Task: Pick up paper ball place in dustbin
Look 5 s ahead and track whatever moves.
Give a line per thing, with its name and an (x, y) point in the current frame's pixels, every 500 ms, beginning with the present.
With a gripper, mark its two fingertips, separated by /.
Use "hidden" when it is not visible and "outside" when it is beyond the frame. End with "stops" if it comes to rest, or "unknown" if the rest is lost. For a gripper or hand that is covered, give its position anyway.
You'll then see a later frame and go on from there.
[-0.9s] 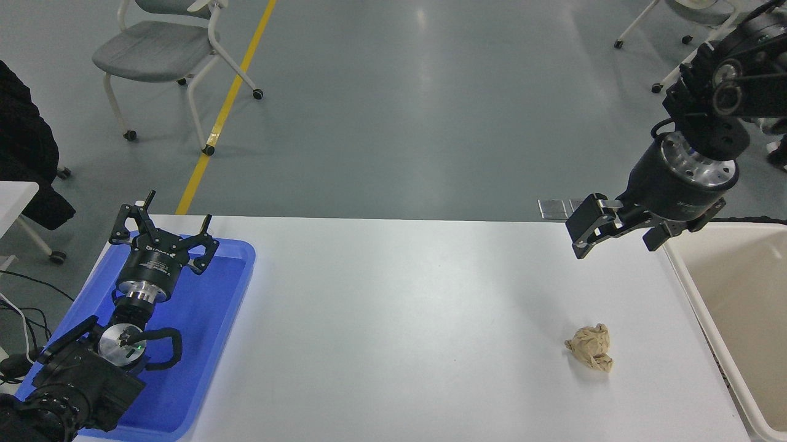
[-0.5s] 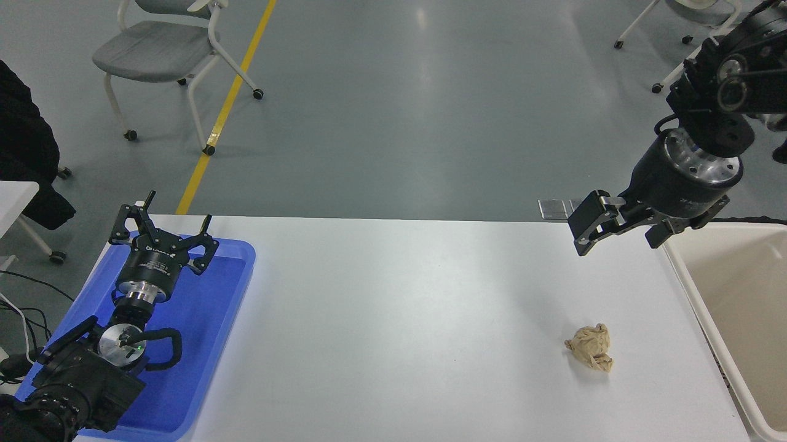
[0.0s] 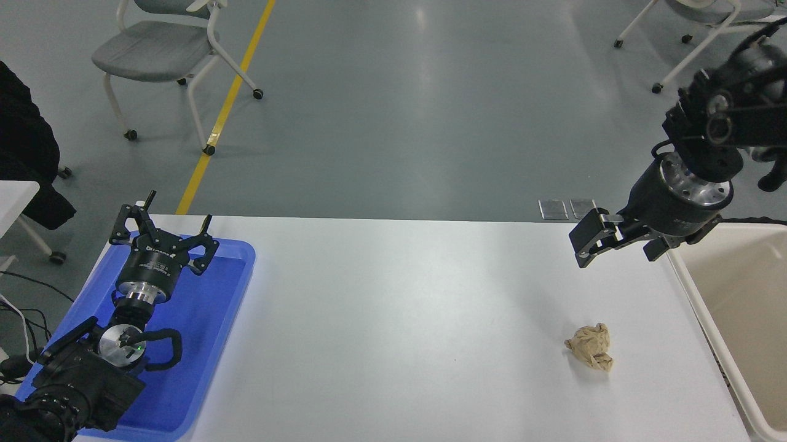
crumpled brown paper ball: (590, 347) (590, 347) (590, 347) (590, 347) (587, 348) (624, 320) (668, 265) (709, 237) hidden hidden (762, 339)
robot's right gripper: (584, 260)/(648, 254) (584, 290)/(639, 291) (577, 321)/(626, 326) (574, 338)/(622, 345) (579, 342)/(579, 342) (610, 311)/(610, 311) (654, 249)/(654, 249) (685, 221)/(685, 221) outside outside (776, 319)/(776, 319)

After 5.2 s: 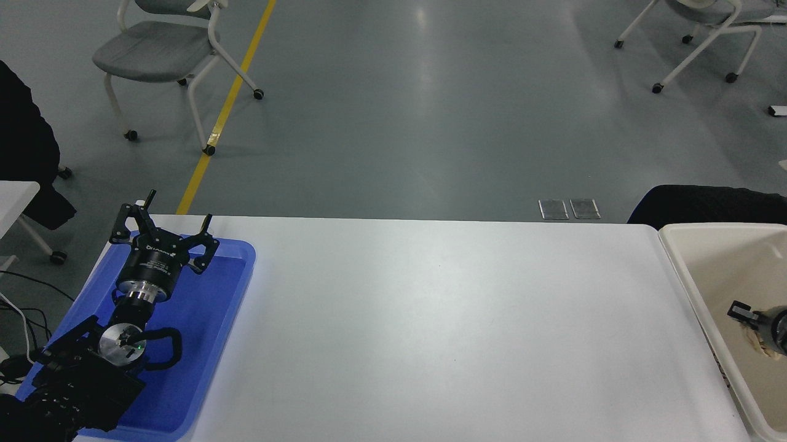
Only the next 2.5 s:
crumpled brown paper ball: (762, 339) (750, 348) (743, 355) hidden hidden hidden
robot's right gripper: (759, 324)/(759, 324) (727, 311)/(781, 339) (726, 285)/(776, 316) (666, 188)/(666, 233) (567, 171)/(530, 208) (568, 203)/(527, 233)

